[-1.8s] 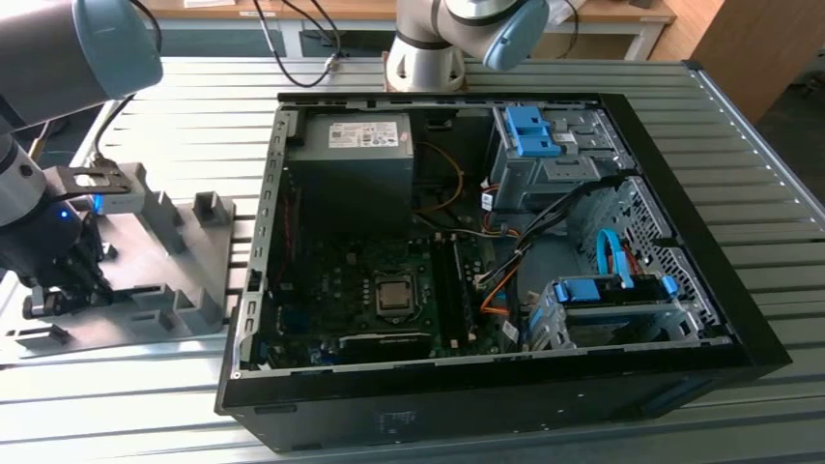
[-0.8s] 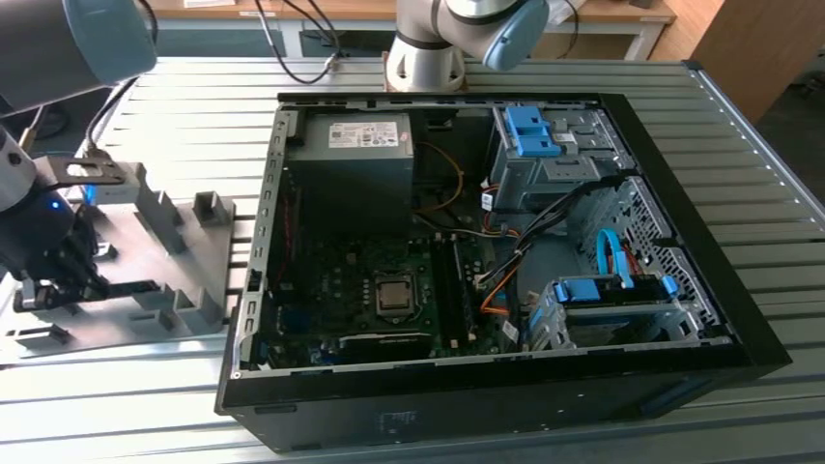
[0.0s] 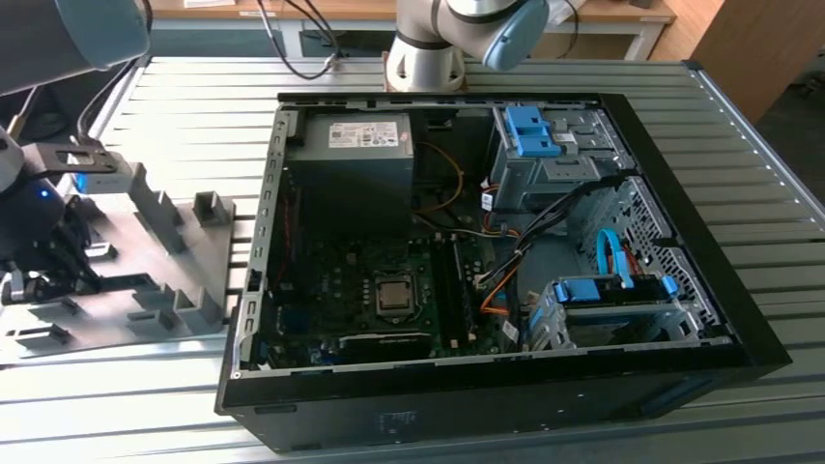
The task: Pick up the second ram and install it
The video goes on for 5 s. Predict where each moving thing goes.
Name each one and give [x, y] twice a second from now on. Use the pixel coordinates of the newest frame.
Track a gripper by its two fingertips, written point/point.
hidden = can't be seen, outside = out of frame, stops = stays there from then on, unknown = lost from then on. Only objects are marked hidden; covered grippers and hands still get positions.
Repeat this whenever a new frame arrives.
green RAM stick: [88, 286] [85, 283] [82, 280] [79, 277] [76, 274] [73, 272] [71, 270] [69, 267] [66, 265] [63, 262] [60, 260]
gripper: [111, 288]/[110, 291] [107, 285]/[106, 288] [104, 282]/[103, 285] [101, 279]/[100, 282] [98, 277]/[97, 280] [95, 274]/[94, 277] [93, 272]/[92, 275] [92, 271]/[91, 274] [88, 268]/[87, 271] [86, 265]/[85, 268] [83, 263]/[82, 266]

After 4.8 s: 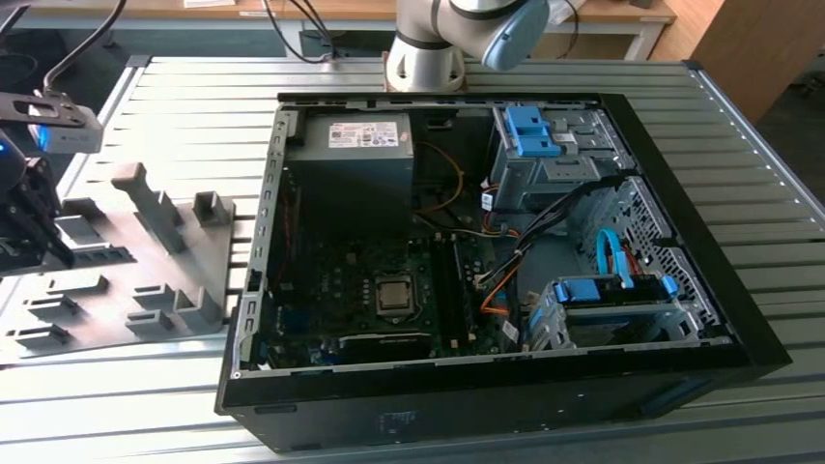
green RAM stick: [62, 260] [58, 258] [55, 255] [51, 251] [48, 248] [44, 244] [39, 240] [33, 234] [27, 227] [21, 219] [15, 210]
gripper: [84, 264]/[83, 267] [82, 261]/[80, 265] [77, 258]/[76, 261] [74, 254]/[72, 257] [70, 251]/[69, 254] [67, 248]/[66, 252] [63, 245]/[62, 248] [58, 240]/[56, 243] [51, 233]/[49, 236] [43, 226]/[42, 229] [34, 217]/[32, 221]

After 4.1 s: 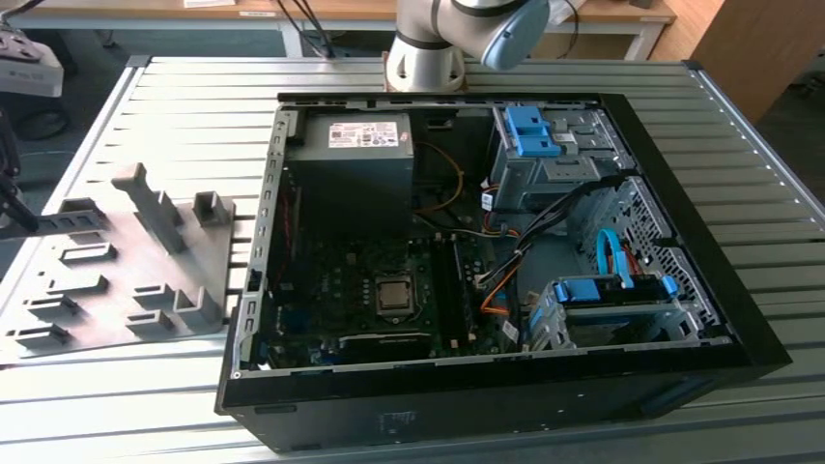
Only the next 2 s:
green RAM stick: [26, 226] [20, 217] [14, 209] [7, 200] [3, 193]
gripper: [49, 232]/[48, 235] [42, 225]/[40, 228] [31, 215]/[30, 219] [22, 207]/[20, 210] [13, 199]/[12, 202]

